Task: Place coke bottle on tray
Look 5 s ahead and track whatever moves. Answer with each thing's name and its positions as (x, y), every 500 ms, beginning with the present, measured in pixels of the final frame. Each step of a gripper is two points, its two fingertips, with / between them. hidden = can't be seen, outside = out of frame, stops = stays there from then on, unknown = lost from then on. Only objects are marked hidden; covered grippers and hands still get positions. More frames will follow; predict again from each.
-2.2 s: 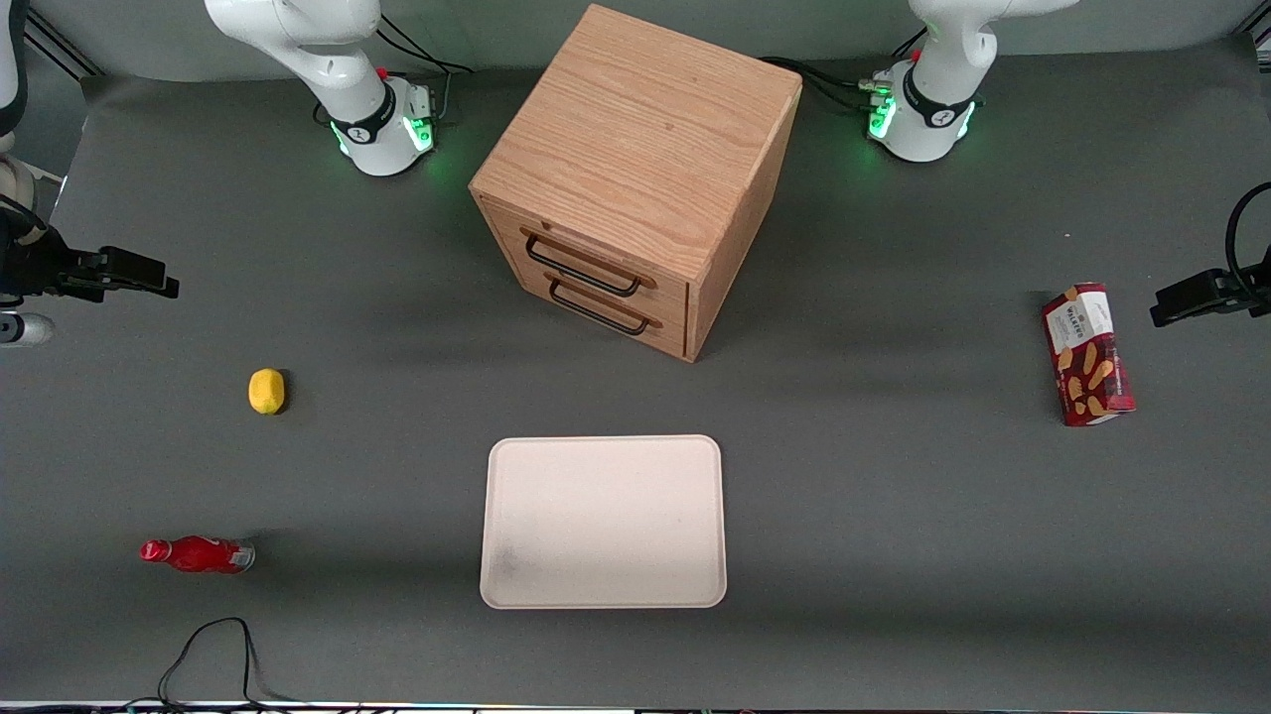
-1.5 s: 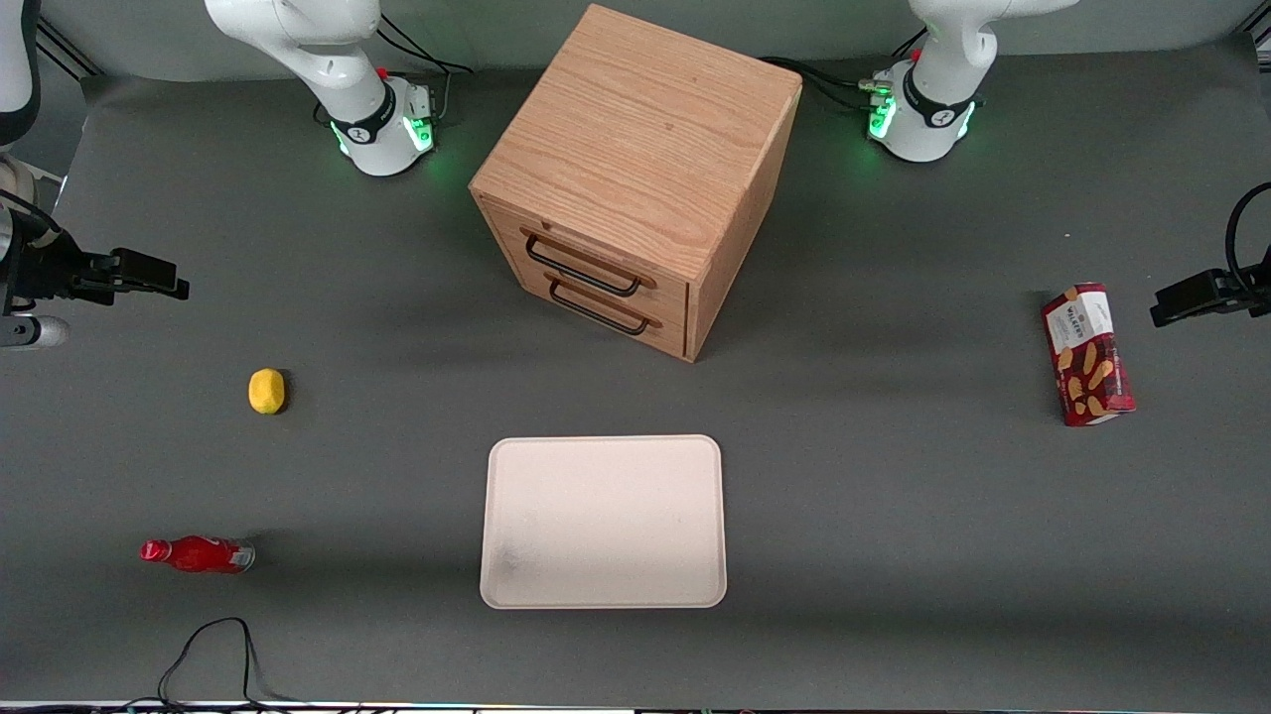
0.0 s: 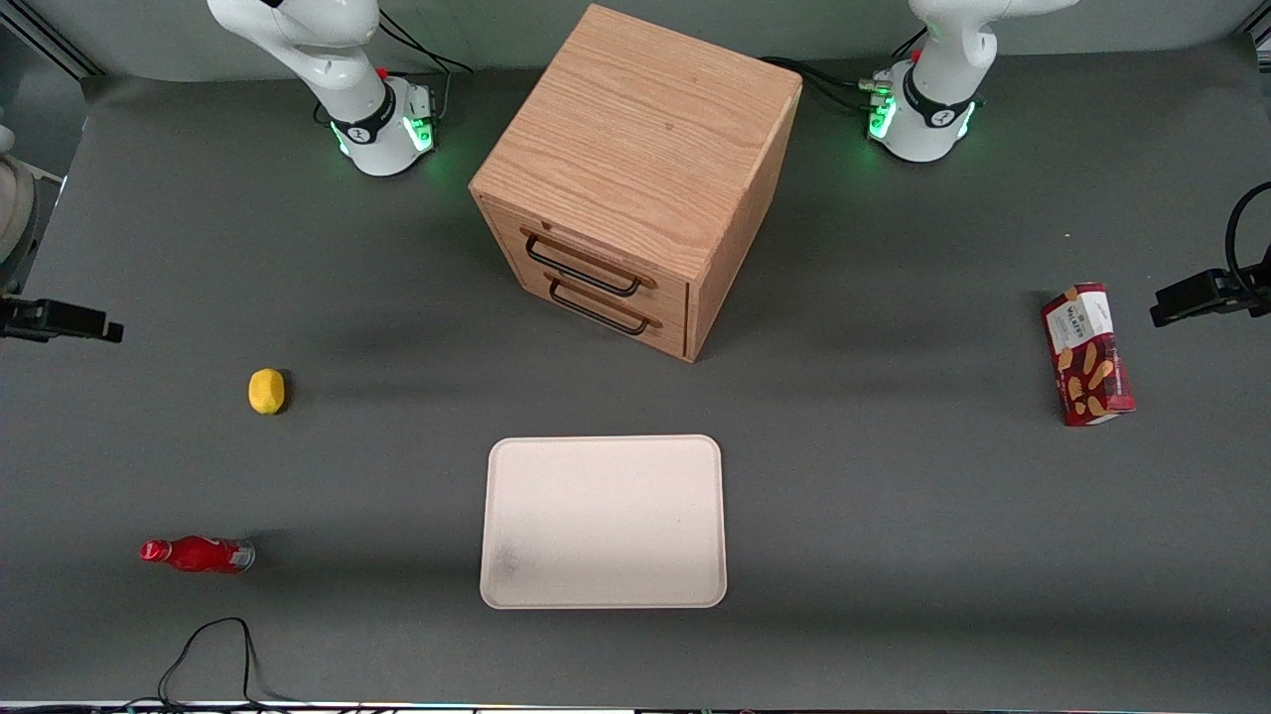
red coke bottle: (203, 553) (203, 553) (203, 553) (203, 553) (203, 553) (203, 553) (201, 553) (201, 553) (172, 514) (134, 464) (201, 463)
gripper: (51, 337)/(118, 337) outside/(62, 416) (52, 503)/(120, 504) (110, 556)/(177, 553) (130, 559)/(195, 553) (129, 552)/(190, 543) (147, 547)/(180, 543) (155, 544)/(177, 541) (135, 518)/(157, 515) (78, 452)/(104, 451) (70, 372)/(98, 369)

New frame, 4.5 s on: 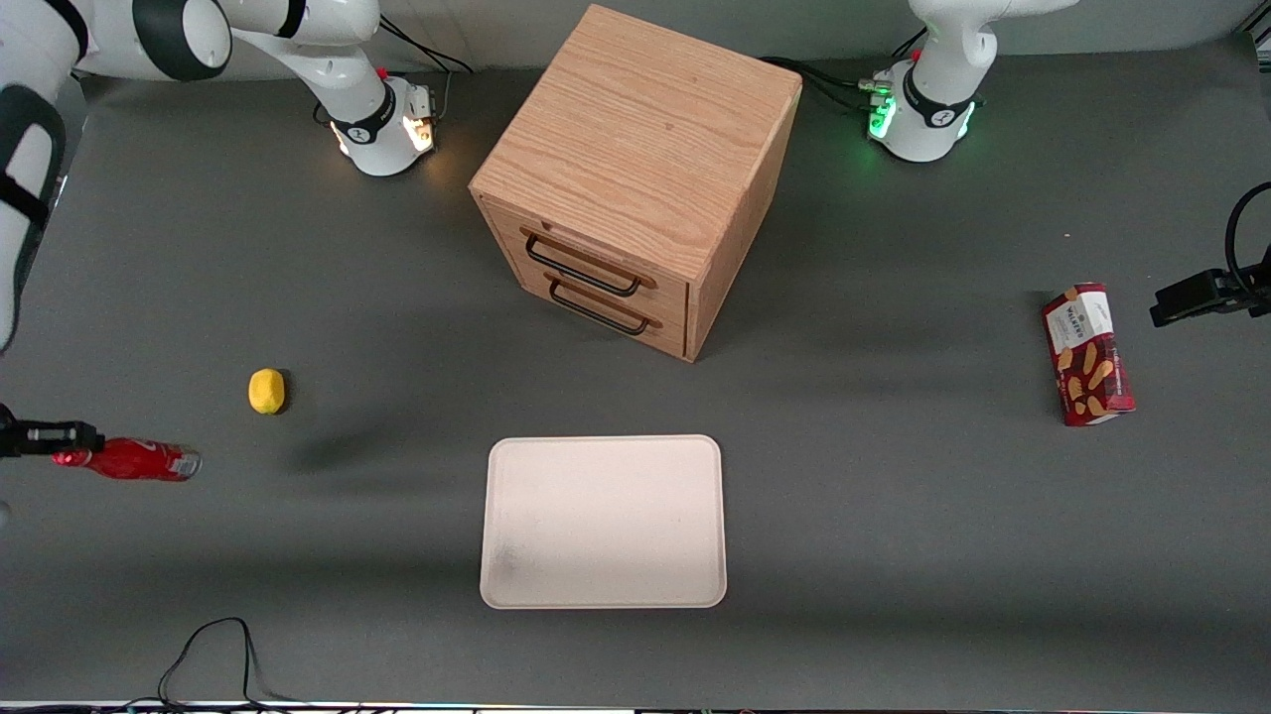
red coke bottle: (131, 460) (207, 463) (282, 465) (357, 468) (424, 518) (474, 550) (492, 547) (497, 549) stops
gripper: (75, 446)/(102, 444) (71, 369)/(100, 366) (152, 370)/(179, 369) (312, 444)/(336, 447) (402, 512)/(423, 517) (447, 528)/(466, 535) (469, 523)/(488, 530) (470, 525)/(488, 531) (449, 522)/(499, 541) stops

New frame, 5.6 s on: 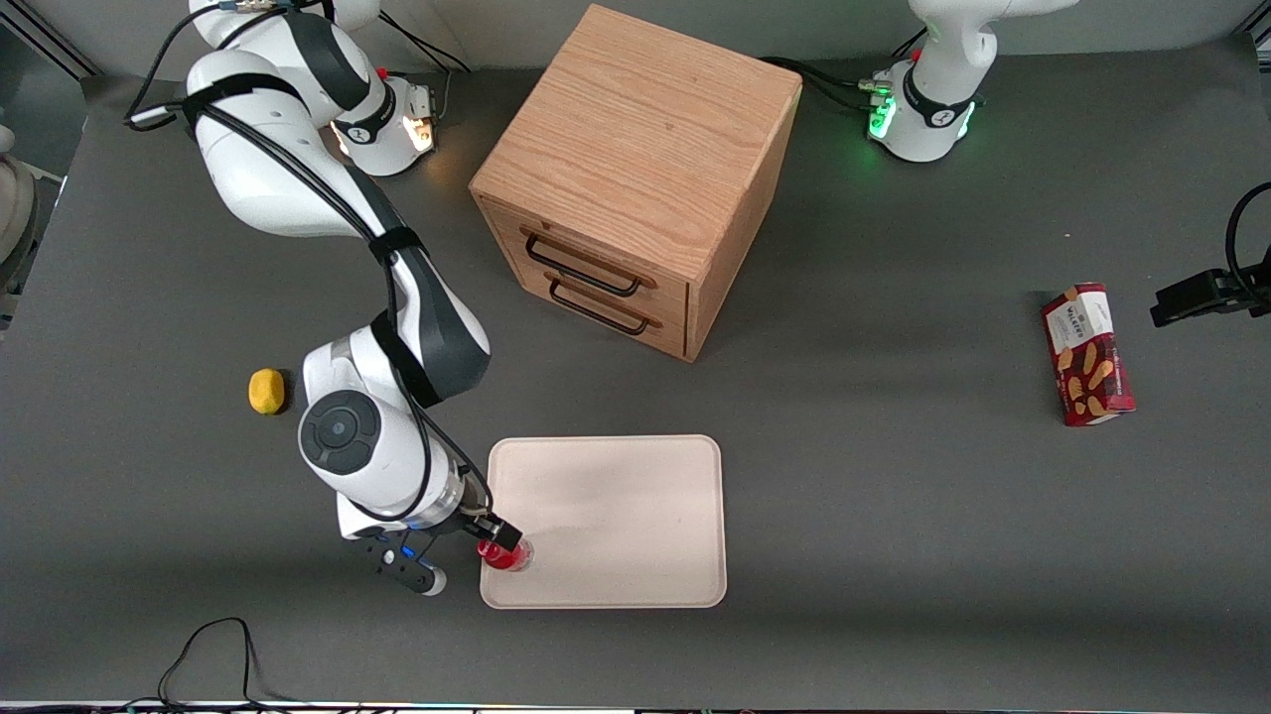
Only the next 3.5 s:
gripper: (453, 510)/(506, 539) (402, 468)/(458, 500) (276, 396)/(338, 415) (176, 291)/(244, 291) (155, 307)/(224, 300) (131, 326)/(203, 319) (127, 324)/(197, 318) (144, 315)/(213, 306)

